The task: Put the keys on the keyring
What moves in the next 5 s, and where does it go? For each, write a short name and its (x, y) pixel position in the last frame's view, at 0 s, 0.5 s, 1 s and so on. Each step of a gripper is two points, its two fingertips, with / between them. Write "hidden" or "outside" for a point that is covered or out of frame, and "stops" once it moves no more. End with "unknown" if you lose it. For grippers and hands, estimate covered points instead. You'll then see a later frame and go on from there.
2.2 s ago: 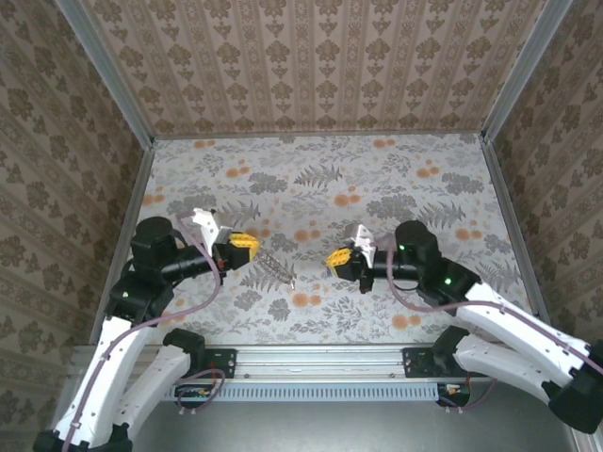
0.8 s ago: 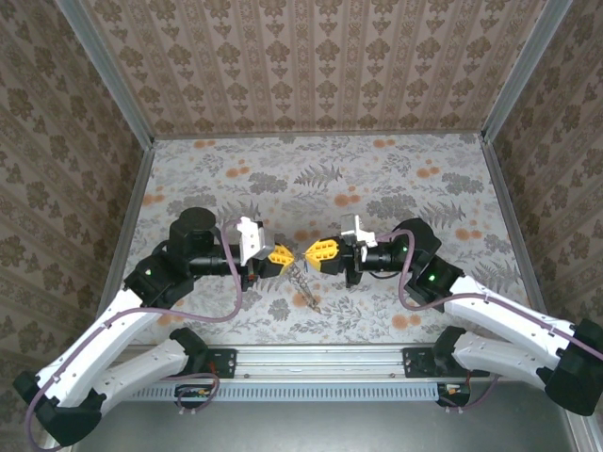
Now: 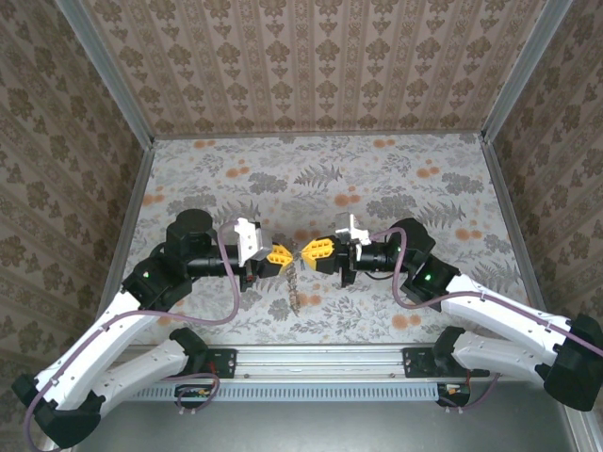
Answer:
key with yellow tag: (296, 310) (299, 316) (302, 322) (305, 325) (306, 321) (308, 318) (300, 322) (298, 321) (307, 316) (306, 323) (301, 327)

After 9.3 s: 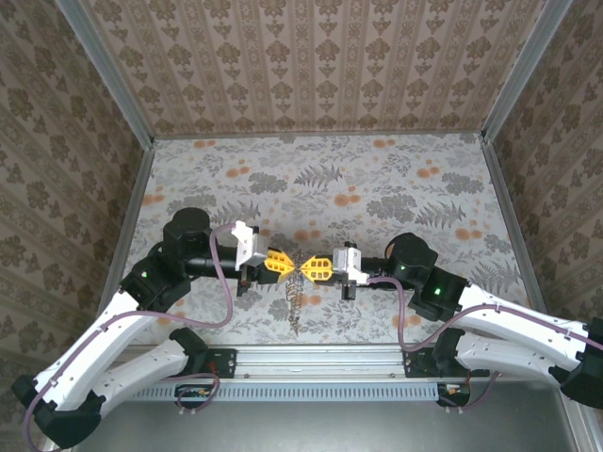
metal disc with keyrings: (295, 285) (295, 285) (295, 285) (295, 281) (295, 275) (294, 273) (293, 276) stops
key with yellow tag: (295, 328) (296, 327) (297, 326) (300, 320) (305, 310) (306, 307) (303, 314) (301, 316) (302, 317) stops

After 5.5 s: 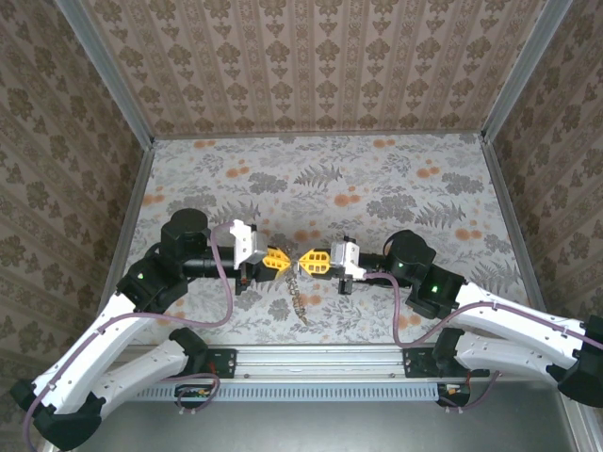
metal disc with keyrings: (293, 281) (292, 283) (291, 284) (290, 284) (290, 284) (288, 282) (286, 281) (288, 282) (290, 280) (292, 277) (299, 267)
key with blue tag: (298, 267) (298, 270) (297, 271) (297, 271) (296, 271) (295, 271) (293, 270) (293, 270) (298, 266) (307, 265) (331, 254)
key with yellow tag: (303, 320) (302, 323) (300, 323) (298, 324) (297, 325) (295, 323) (293, 321) (301, 320) (299, 315) (295, 319) (312, 294)
robot's left gripper: (290, 264)/(290, 264) (290, 266)/(290, 266) (289, 268)/(289, 268) (289, 267)/(289, 267) (289, 267)/(289, 267) (288, 266)/(288, 266) (288, 264)/(288, 265) (288, 263)/(288, 263) (287, 264)/(287, 264) (291, 254)/(291, 254) (299, 249)/(299, 249)
robot's right gripper: (300, 261)/(300, 260) (300, 263)/(300, 262) (300, 266)/(300, 265) (299, 265)/(299, 264) (299, 266)/(299, 265) (297, 267)/(297, 266) (295, 264)/(295, 263) (295, 264)/(295, 263) (299, 262)/(299, 261) (300, 263)/(301, 262) (336, 241)/(337, 240)

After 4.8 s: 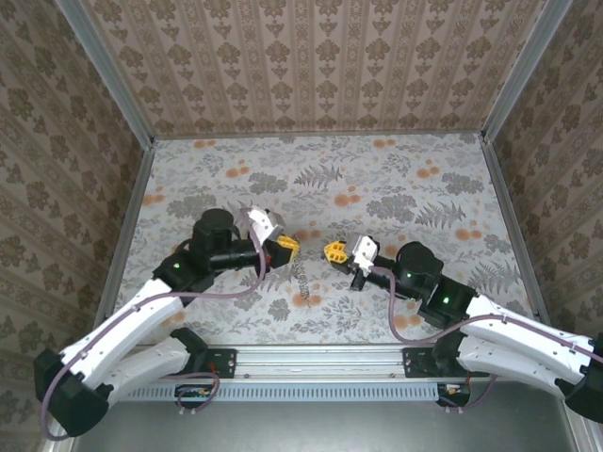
metal disc with keyrings: (298, 266) (301, 268) (291, 274) (287, 278) (286, 281) (283, 283) (282, 285) (282, 285) (282, 285) (282, 285) (295, 270)
key with blue tag: (326, 257) (337, 249) (337, 249) (341, 247) (347, 244) (351, 241) (353, 241) (354, 241) (356, 241) (356, 242) (352, 250)
key with yellow tag: (307, 299) (319, 287) (311, 294) (302, 302) (298, 307) (297, 311) (295, 311) (295, 312) (295, 312) (295, 312) (305, 299)
robot's left gripper: (298, 247)/(298, 247) (296, 248)/(296, 248) (299, 243)/(299, 243) (305, 248)/(305, 248) (303, 251)/(303, 251) (300, 258)/(300, 258) (297, 260)/(300, 261) (295, 260)/(298, 262) (295, 261)/(298, 262) (297, 262)/(297, 262) (298, 250)/(298, 250)
robot's right gripper: (325, 249)/(326, 248) (339, 241)/(340, 240) (337, 241)/(338, 241) (344, 237)/(344, 236) (349, 236)/(349, 235) (353, 234)/(354, 233) (356, 234)/(356, 233) (357, 235)/(357, 234) (358, 235)/(359, 234) (359, 235)/(360, 234) (356, 240)/(357, 239)

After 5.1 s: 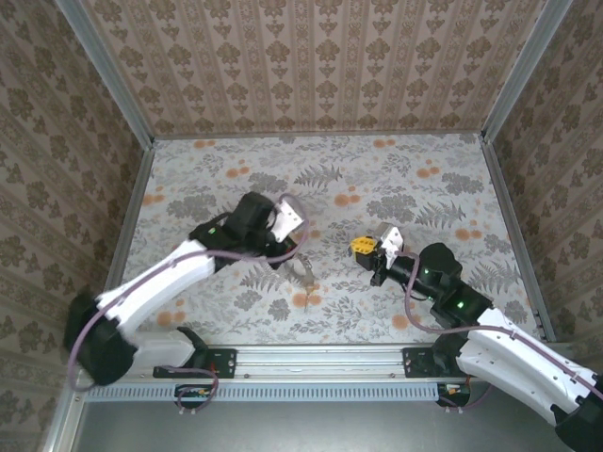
metal disc with keyrings: (298, 266) (284, 275) (285, 281) (288, 282) (292, 281) (298, 269) (303, 258) (304, 279) (302, 275) (302, 273) (302, 270)
key with blue tag: (351, 252) (322, 259) (315, 257) (310, 255) stops
key with yellow tag: (308, 296) (255, 315) (276, 333) (285, 338) (283, 335) (295, 313) (307, 290) (311, 327) (314, 314) (315, 310) (315, 307)
robot's right gripper: (351, 243)/(352, 243) (322, 256)/(322, 255) (317, 255)/(317, 254) (310, 249)/(310, 248) (308, 250)/(308, 249) (308, 249)/(308, 248) (309, 246)/(310, 245) (310, 248)/(311, 247) stops

